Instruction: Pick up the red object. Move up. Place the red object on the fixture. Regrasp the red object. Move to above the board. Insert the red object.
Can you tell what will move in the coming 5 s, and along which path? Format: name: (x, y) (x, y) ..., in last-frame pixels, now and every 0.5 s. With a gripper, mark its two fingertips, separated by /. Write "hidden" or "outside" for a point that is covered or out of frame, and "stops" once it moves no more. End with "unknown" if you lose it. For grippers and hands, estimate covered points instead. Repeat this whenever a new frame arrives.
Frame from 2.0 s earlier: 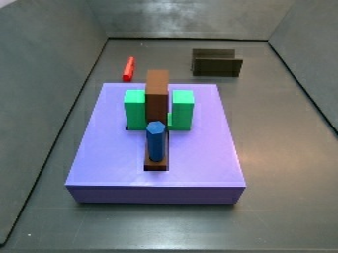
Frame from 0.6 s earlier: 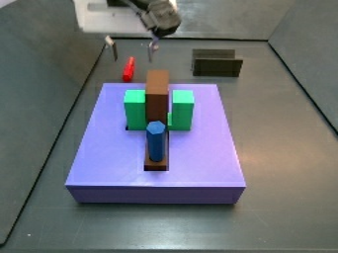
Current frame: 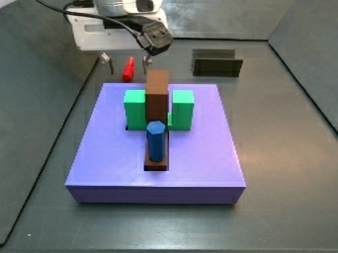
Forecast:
red peg: (129, 69) (129, 69) (129, 69) (129, 69) (130, 69) (130, 69) (130, 70) (131, 52) (145, 45) (160, 38) (174, 33)
gripper: (145, 73)/(113, 74) (145, 75)/(114, 75) (144, 76)/(113, 76) (138, 76)/(119, 76) (137, 75)/(123, 75) (136, 75)/(121, 75) (137, 75)/(123, 75) (135, 57)/(120, 57) (148, 49)/(133, 50) (166, 41)/(151, 43) (183, 35)/(168, 37)

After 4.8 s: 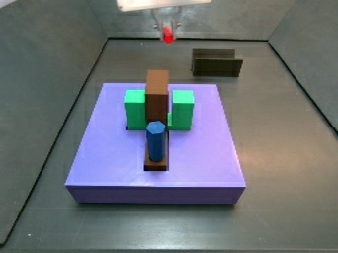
red peg: (167, 35) (184, 31) (200, 28) (213, 28) (218, 37) (221, 45) (222, 52) (222, 57) stops
gripper: (176, 37)/(161, 39) (194, 32)/(178, 33) (210, 25)/(193, 26) (224, 23)/(208, 24) (232, 26)/(215, 27) (232, 48)/(216, 50) (234, 50)/(219, 52) (244, 43)/(210, 47) (249, 33)/(215, 34) (250, 29)/(218, 31) (253, 28)/(219, 32)

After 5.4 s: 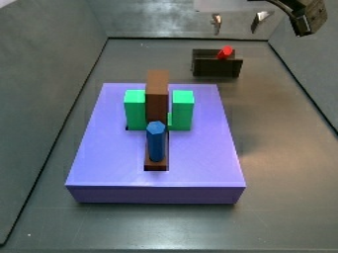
gripper: (252, 30)/(217, 31) (247, 45)/(213, 49) (244, 49)/(209, 53) (241, 50)/(207, 53) (232, 55)/(211, 57) (229, 52)/(214, 53) (230, 54)/(215, 55) (230, 54)/(215, 55) (241, 7)/(223, 9) outside outside

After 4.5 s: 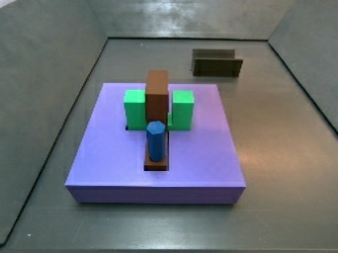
red peg: hidden hidden hidden hidden hidden (164, 30) (162, 41) (161, 55) (159, 69) (160, 75) (161, 80)
gripper: outside outside outside outside outside (180, 9)/(154, 9) (165, 39)/(141, 40) (169, 53)/(146, 54) (167, 64)/(146, 64) (172, 71)/(151, 71) (171, 78)/(150, 78)

